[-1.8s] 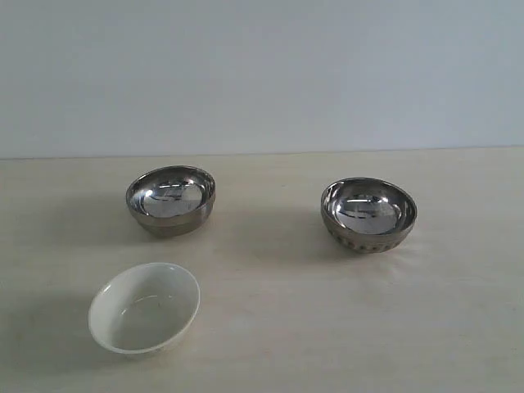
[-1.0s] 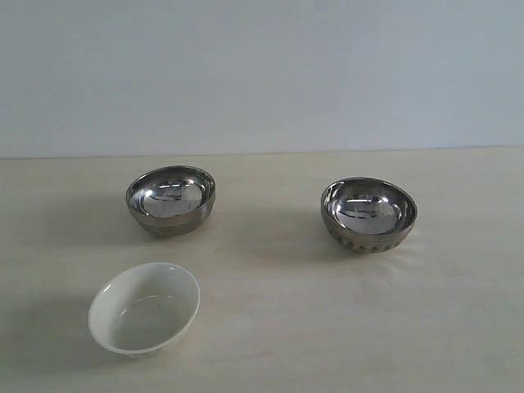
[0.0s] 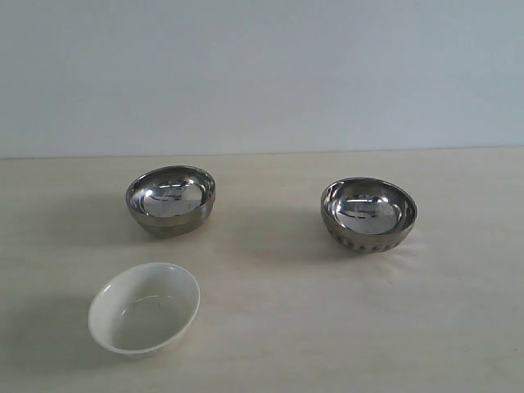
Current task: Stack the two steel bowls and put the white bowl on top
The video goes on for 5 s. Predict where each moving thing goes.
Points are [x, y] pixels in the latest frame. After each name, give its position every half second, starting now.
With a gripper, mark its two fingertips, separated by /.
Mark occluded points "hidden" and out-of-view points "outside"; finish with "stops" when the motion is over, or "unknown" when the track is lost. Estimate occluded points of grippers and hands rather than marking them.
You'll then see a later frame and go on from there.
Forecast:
robot's left gripper: outside outside outside outside outside [47, 148]/[50, 146] [62, 158]/[96, 142] [95, 163]/[127, 150] [126, 195]/[157, 186] [122, 206]/[151, 199] [135, 196]/[142, 194]

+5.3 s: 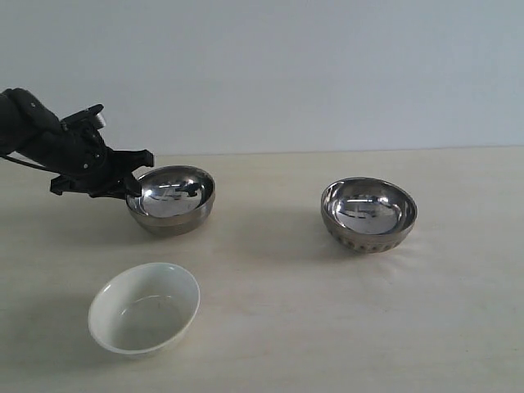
smooth steel bowl: [171, 201] [167, 187] [190, 190] [255, 217] [261, 280] [261, 305] [273, 305] stops
robot's left gripper: [135, 196]/[142, 194] [138, 201]/[142, 200] [137, 162]/[140, 161] [225, 194]/[228, 194] [229, 267]/[233, 267] [233, 275]/[237, 276] [242, 281]/[245, 282] [230, 272]/[263, 279] [220, 205]/[254, 213] [194, 171]/[229, 173] [245, 168]/[278, 169]

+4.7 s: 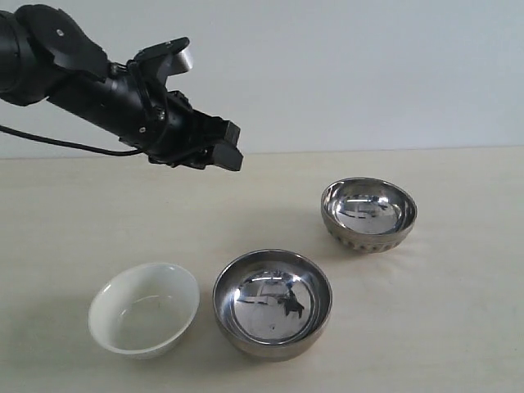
dimpled steel bowl: [368, 214] [368, 214] [368, 214] [368, 214] [366, 200] [358, 163] [351, 126] [341, 118] [310, 149] [292, 190] [287, 235]
robot's left gripper: [209, 165]/[242, 166] [273, 186]/[304, 188] [295, 202]/[327, 205] [318, 207]/[351, 212] [320, 216]/[347, 219] [334, 212]/[337, 213] [307, 107]/[310, 108] [297, 91]/[301, 92] [259, 118]/[263, 119] [230, 187]/[234, 188] [245, 217]/[249, 217]

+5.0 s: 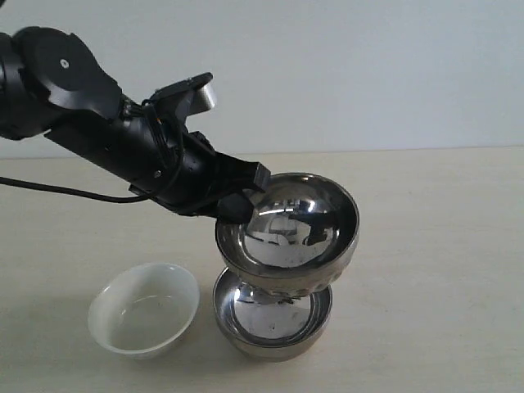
smooth steel bowl: [273, 305] [273, 305] [268, 307] [257, 311] [256, 311] [257, 311] [258, 311] [256, 311] [257, 312] [261, 314] [264, 316]
dimpled steel bowl: [287, 235] [270, 261] [256, 283] [256, 289] [264, 287] [263, 291] [261, 295] [258, 296] [257, 297] [260, 299] [263, 303]
robot's left gripper: [245, 217]/[249, 217] [238, 245]/[242, 245] [219, 267]/[223, 268] [218, 268]/[222, 269] [232, 263]/[235, 264] [230, 270]/[233, 271] [229, 272]/[232, 272] [217, 272]/[246, 278] [219, 270]/[249, 276] [213, 245]/[243, 252] [223, 264]/[231, 266]

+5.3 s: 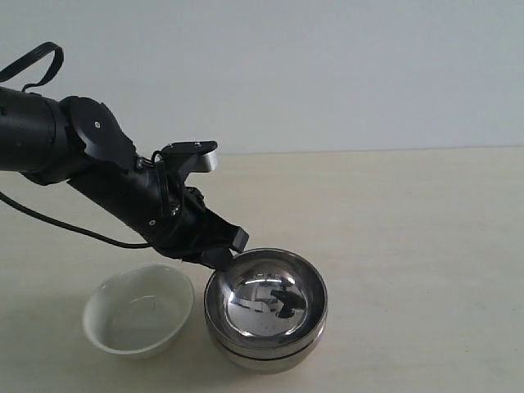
white bowl: [138, 310] [138, 310] [138, 310] [138, 310] [138, 310] [138, 310] [143, 289] [149, 262] [156, 236] [210, 238] [244, 248]
robot's left gripper: [224, 264]/[231, 266] [180, 225]/[188, 226] [101, 233]/[125, 234] [65, 273]/[102, 276] [70, 303]/[107, 306] [89, 319]/[117, 319] [104, 301]/[107, 301] [99, 254]/[102, 254] [129, 236]/[132, 236] [181, 231]/[183, 230] [223, 250]/[225, 250]

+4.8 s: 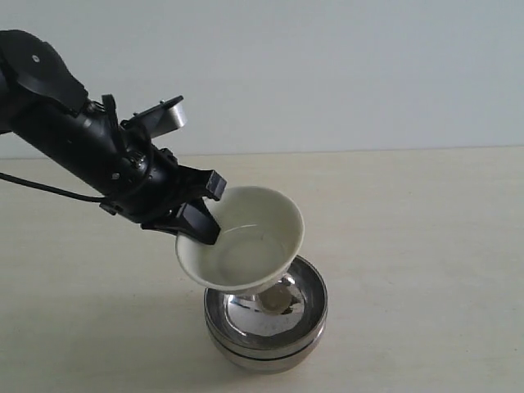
white bowl: [240, 241] [250, 259] [256, 271] [264, 273] [266, 278] [268, 298] [263, 298] stops
robot's left gripper: [212, 240]/[214, 240] [226, 266]/[229, 266] [227, 270]/[229, 270] [238, 272]/[240, 272] [236, 274]/[239, 274] [228, 276]/[245, 277] [226, 262]/[260, 263] [211, 252]/[244, 257] [199, 238]/[202, 239] [116, 232]/[119, 232] [28, 340]/[31, 339]

